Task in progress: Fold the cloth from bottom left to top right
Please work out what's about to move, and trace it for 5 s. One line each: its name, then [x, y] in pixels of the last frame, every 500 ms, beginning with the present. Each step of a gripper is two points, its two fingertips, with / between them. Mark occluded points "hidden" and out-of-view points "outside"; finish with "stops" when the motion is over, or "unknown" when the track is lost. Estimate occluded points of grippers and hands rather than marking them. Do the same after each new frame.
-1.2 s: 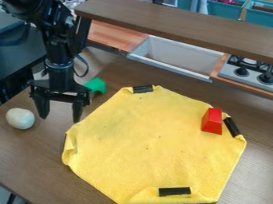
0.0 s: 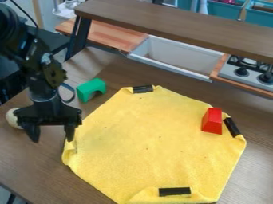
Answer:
yellow cloth: [153, 146] [153, 146] [153, 146] [153, 146] [154, 145] [157, 144] [167, 145] [177, 145] [184, 141] [189, 135] [195, 135]
black robot gripper: [36, 142]/[70, 141] [36, 149]/[69, 144] [44, 153]/[76, 148] [53, 157]/[81, 153] [66, 153]/[79, 152] [81, 141]/[88, 141] [115, 129]/[122, 129] [148, 117]/[156, 117] [174, 111]/[181, 111] [197, 107]/[204, 107] [217, 105]/[225, 106]

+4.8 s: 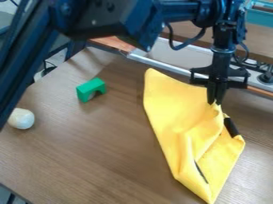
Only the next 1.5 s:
yellow cloth: [193, 132] [197, 137] stops
black robot gripper: [211, 104]/[218, 105] [221, 108]/[231, 109] [206, 112]/[227, 116] [179, 90]/[211, 91]

